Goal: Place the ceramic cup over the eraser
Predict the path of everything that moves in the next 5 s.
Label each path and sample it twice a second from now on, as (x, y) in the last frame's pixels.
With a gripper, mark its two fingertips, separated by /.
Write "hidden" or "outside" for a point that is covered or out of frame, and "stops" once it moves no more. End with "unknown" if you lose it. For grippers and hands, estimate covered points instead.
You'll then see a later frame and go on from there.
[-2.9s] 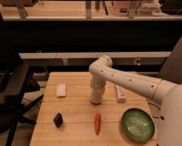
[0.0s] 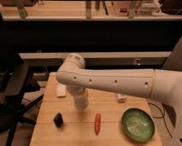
white ceramic cup: (81, 100) (75, 107) (74, 107) (69, 108) (63, 109) (62, 110) (61, 111) (61, 113) (61, 114) (61, 116) (61, 117)
robot's right gripper: (78, 95)/(77, 94) (71, 101)/(70, 101) (71, 101)/(70, 101) (67, 98)/(66, 98) (59, 101)/(57, 101) (55, 105)/(53, 105) (54, 107)/(52, 107) (55, 109)/(53, 109) (55, 109)/(54, 109) (56, 109)/(55, 110) (58, 110)/(56, 110)

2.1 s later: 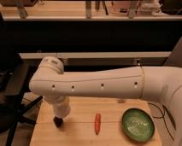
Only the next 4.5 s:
white ceramic cup: (62, 109) (62, 110) (61, 112) (61, 113) (61, 115) (61, 116) (61, 117) (61, 118) (60, 120) (59, 122)
robot's right gripper: (59, 102)/(57, 102) (54, 106)/(52, 106) (54, 107)/(52, 107) (55, 109)/(53, 109) (56, 109)/(54, 109) (57, 110)/(55, 110) (58, 110)/(56, 110) (61, 110)/(55, 111) (66, 112)/(46, 114) (66, 112)/(42, 115)

